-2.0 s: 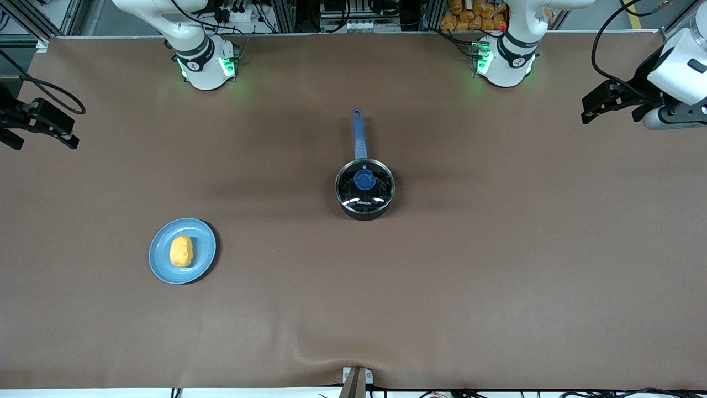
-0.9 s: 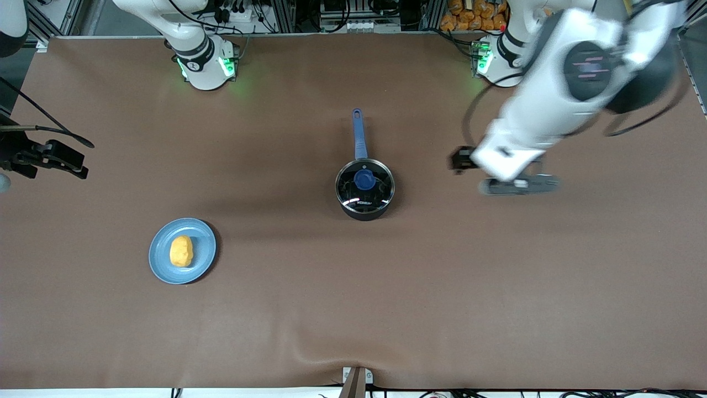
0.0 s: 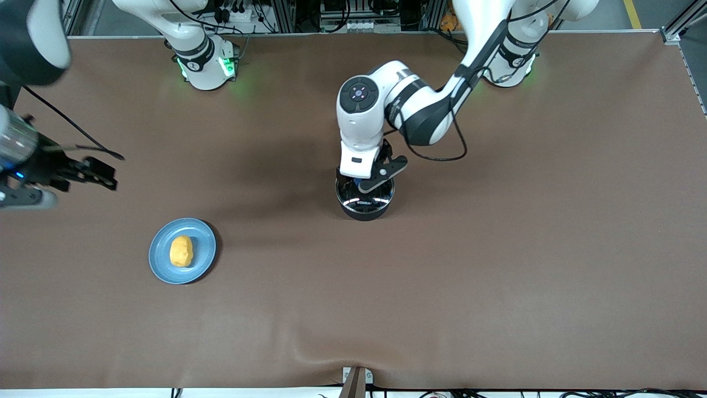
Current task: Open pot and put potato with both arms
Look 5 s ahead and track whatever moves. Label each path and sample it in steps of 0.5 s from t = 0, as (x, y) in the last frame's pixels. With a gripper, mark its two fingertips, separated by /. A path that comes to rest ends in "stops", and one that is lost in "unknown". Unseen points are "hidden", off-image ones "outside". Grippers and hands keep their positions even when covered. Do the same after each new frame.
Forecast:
yellow potato: (181, 251) (181, 251) (181, 251) (181, 252) (181, 254) (179, 255) (165, 247) (136, 224) (99, 183) (99, 181) (152, 189)
glass lid with blue knob: (365, 186) (365, 186) (365, 186) (365, 186) (365, 186) (365, 186) (364, 186) (362, 188) (364, 187) (367, 191) (399, 191)
robot's left gripper: (351, 183)/(378, 166) (350, 190)/(376, 173) (351, 192)/(377, 175) (351, 192)/(376, 176) (351, 193)/(376, 176) (351, 192)/(375, 175) (352, 193)/(374, 174) (357, 191)/(372, 178) (360, 190)/(370, 181) (362, 194)/(372, 184) (381, 196)/(392, 185)
robot's right gripper: (70, 187)/(114, 186) (121, 212)/(157, 210) (156, 232)/(187, 231) (165, 244)/(194, 244) (171, 247)/(199, 247) (173, 252)/(190, 252) (167, 248)/(185, 247) (133, 221)/(154, 221) (96, 177)/(120, 176) (99, 177)/(123, 176) (107, 178)/(131, 178)

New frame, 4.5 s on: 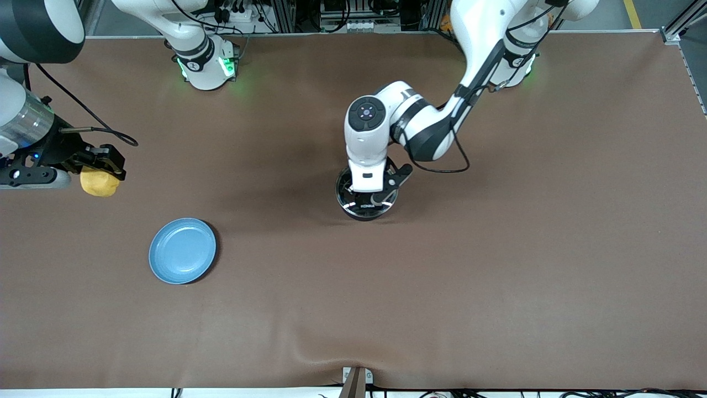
yellow potato: (99, 181) (152, 189) (206, 197) (254, 198) (299, 196) (345, 193) (360, 194) (362, 196) stops
glass lid with blue knob: (367, 191) (399, 191) (432, 190) (464, 192) (495, 195) (526, 197) (531, 202) (525, 207) (520, 211) stops
robot's left gripper: (362, 194)/(372, 184) (381, 196)/(392, 185) (425, 197)/(438, 187) (466, 189)/(482, 183) (498, 186)/(514, 183) (530, 197)/(545, 196) (529, 208)/(543, 208) (520, 210)/(533, 211) (514, 211)/(528, 212) (510, 213)/(523, 215) (508, 214)/(525, 216)
robot's right gripper: (99, 177)/(123, 176) (108, 178)/(132, 178) (195, 193)/(217, 195) (274, 193)/(294, 199) (327, 184)/(346, 188) (347, 186)/(365, 188) (354, 183)/(371, 183) (354, 188)/(371, 189) (356, 194)/(372, 194) (355, 197)/(372, 196) (350, 196)/(376, 196)

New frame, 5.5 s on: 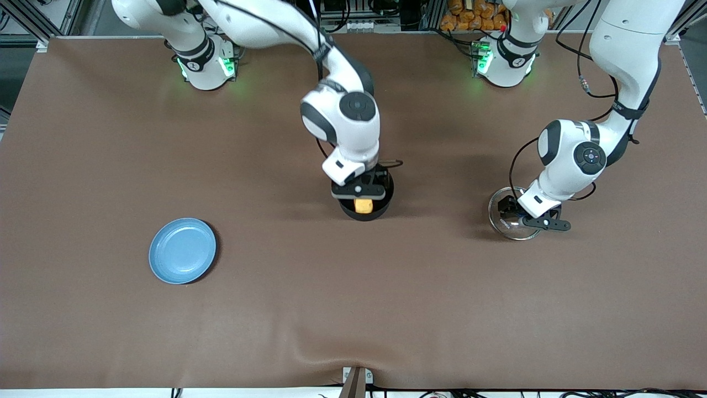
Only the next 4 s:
robot's left gripper: (503, 216)/(532, 219) (518, 218)/(550, 220) (554, 207)/(593, 207) (589, 180)/(636, 179) (594, 152)/(642, 152) (583, 132)/(630, 132) (588, 127)/(635, 126) stops
robot's right gripper: (344, 191)/(375, 191) (290, 162)/(328, 167) (157, 149)/(202, 153) (74, 168)/(118, 167) (46, 167)/(89, 166) (47, 173)/(91, 172) (50, 161)/(94, 160) (50, 155)/(95, 154) (51, 151)/(97, 149)

